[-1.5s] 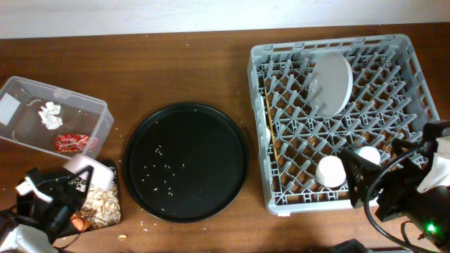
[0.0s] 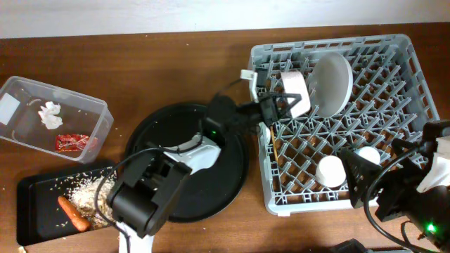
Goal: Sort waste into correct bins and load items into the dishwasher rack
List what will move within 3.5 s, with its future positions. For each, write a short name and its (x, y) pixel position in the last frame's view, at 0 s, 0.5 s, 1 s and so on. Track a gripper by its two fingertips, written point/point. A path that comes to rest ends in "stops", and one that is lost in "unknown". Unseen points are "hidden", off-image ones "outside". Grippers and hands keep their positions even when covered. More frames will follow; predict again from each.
pale pink bowl: (295, 93) (273, 104) (259, 110) stops
grey dishwasher rack: (345, 123) (337, 124) (332, 124) stops
round black tray: (186, 162) (179, 162) (176, 162) stops
grey plate: (331, 84) (322, 84) (316, 84) stops
white cup: (330, 171) (314, 170) (304, 169) stops
light blue cup: (365, 160) (347, 163) (337, 164) stops
robot's left gripper: (302, 96)/(302, 96) (240, 72)/(249, 72) (72, 183)/(121, 172) (73, 213)/(122, 203) (73, 212)/(122, 203) (81, 154)/(129, 150) (116, 159)/(155, 161) (116, 159)/(155, 161)
robot's right gripper: (342, 151)/(391, 142) (342, 151)/(391, 141) (342, 151)/(391, 142) (329, 156)/(370, 154) (296, 159)/(327, 152) stops

